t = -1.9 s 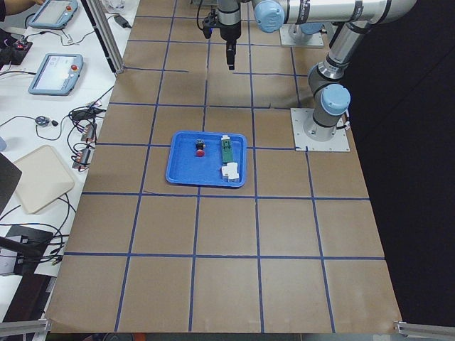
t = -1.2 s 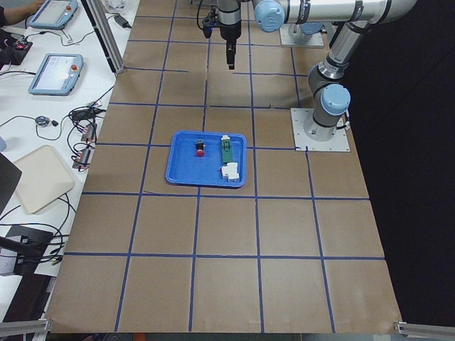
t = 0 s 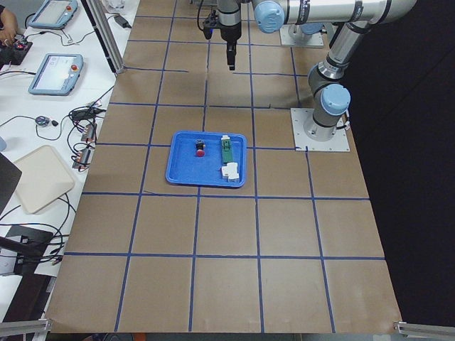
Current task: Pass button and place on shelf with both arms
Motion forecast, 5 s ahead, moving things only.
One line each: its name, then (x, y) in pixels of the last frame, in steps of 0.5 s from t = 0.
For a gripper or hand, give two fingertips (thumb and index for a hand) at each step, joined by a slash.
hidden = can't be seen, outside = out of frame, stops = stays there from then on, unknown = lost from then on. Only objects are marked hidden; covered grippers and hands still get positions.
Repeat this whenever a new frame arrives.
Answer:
human hand: (11, 43)/(8, 45) (21, 41)/(18, 44) (21, 40)/(19, 43) (22, 39)/(20, 43) (22, 38)/(21, 42) stops
robot's left gripper: (233, 71)/(234, 56) (227, 77)/(227, 62) (221, 102)/(215, 86) (210, 130)/(197, 115) (207, 147)/(189, 136) (207, 152)/(188, 145) (207, 156)/(188, 153) (207, 152)/(188, 153) (208, 149)/(189, 152) (209, 151)/(190, 153) (211, 153)/(192, 155)

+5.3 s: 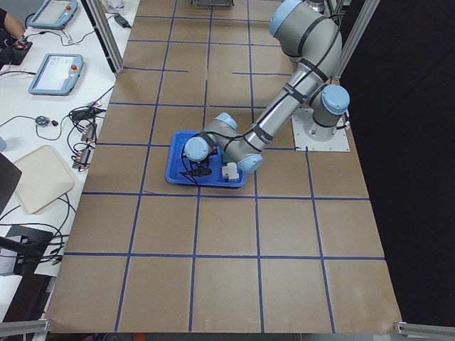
human hand: (23, 36)/(23, 40) (23, 36)/(24, 39) (26, 33)/(28, 33) (27, 31)/(31, 28) stops
robot's left gripper: (211, 153)/(192, 155) (211, 152)/(193, 154) (207, 153)/(198, 154) (207, 149)/(199, 150) (201, 129)/(192, 129) (201, 89)/(192, 87) (209, 51)/(201, 50) (217, 34)/(209, 34) (218, 26)/(210, 26) (219, 19)/(211, 19) (221, 14)/(213, 14)

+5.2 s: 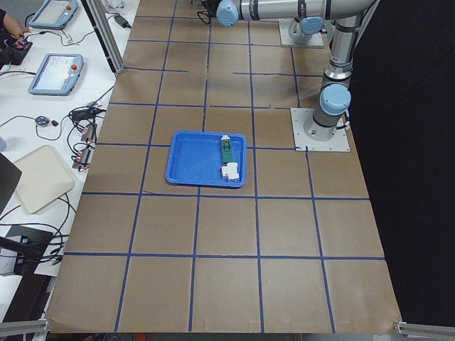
robot's left gripper: (222, 13)/(214, 13) (222, 11)/(214, 11) (222, 9)/(214, 9) (222, 8)/(214, 8) (222, 8)/(214, 8) (225, 6)/(213, 6) (227, 5)/(211, 5) (213, 29)/(197, 24) (211, 61)/(198, 50) (217, 71)/(209, 59) (226, 66)/(220, 53)
robot's right gripper: outside (229, 2)/(211, 3) (228, 3)/(210, 4) (223, 5)/(214, 5) (221, 4)/(213, 4) (221, 4)/(213, 4) (221, 4)/(213, 4) outside outside outside outside

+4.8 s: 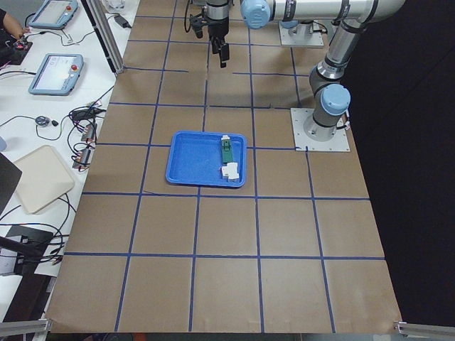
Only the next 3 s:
robot's left gripper: (223, 68)/(216, 56) (228, 68)/(224, 55) (231, 70)/(231, 56) (233, 70)/(234, 55) (235, 68)/(236, 53) stops

